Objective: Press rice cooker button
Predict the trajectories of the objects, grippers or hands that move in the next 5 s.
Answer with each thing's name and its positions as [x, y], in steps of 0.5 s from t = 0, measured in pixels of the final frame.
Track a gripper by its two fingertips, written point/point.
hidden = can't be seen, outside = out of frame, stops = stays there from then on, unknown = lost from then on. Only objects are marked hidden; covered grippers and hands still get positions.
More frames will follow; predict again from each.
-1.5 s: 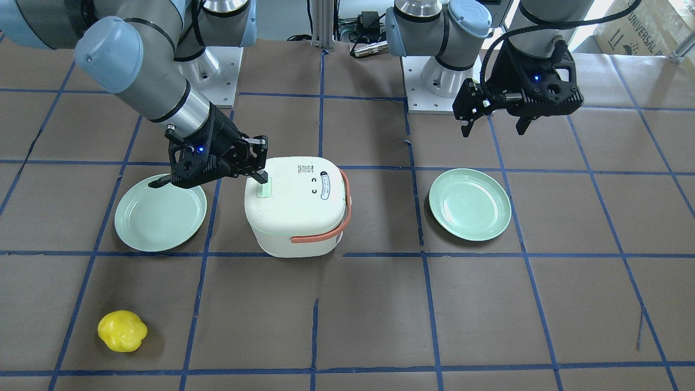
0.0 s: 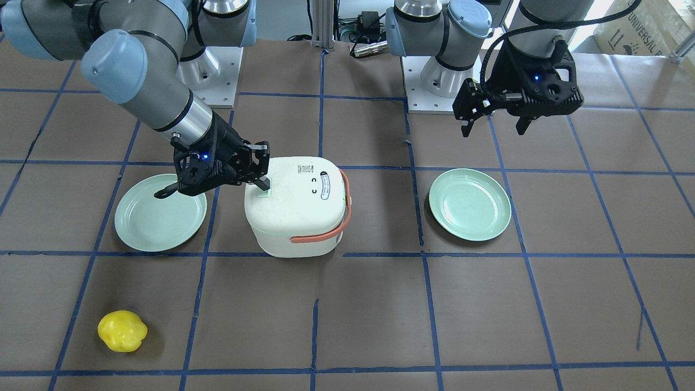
white rice cooker lid: [295, 192] [295, 193] [295, 193] [301, 189] [313, 179] [326, 170] [333, 165] stops
robot's right gripper: [265, 184]/[265, 184] [264, 185]/[264, 185] [264, 185]/[264, 185] [264, 185]/[264, 185] [263, 183]/[257, 185] [251, 170]/[210, 183] [235, 169]/[185, 182] [214, 177]/[159, 183] [208, 165]/[154, 168] [180, 151]/[123, 152] [167, 139]/[107, 139]

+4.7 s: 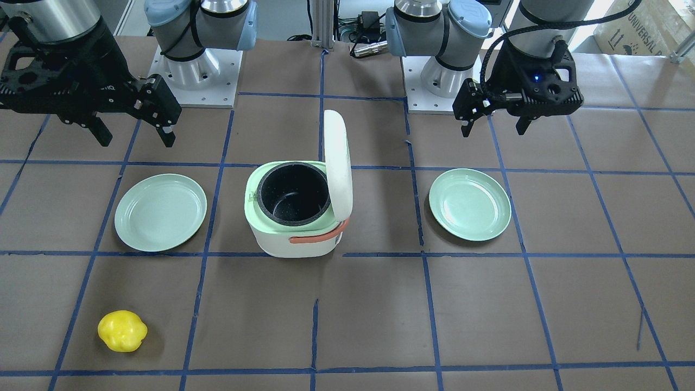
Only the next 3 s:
robot's right gripper: [169, 145]/[110, 145] [168, 138]/[107, 138] [180, 142]/[120, 143] [203, 158]/[143, 162] [211, 155]/[152, 160] [216, 154]/[161, 158] [202, 144]/[147, 145]

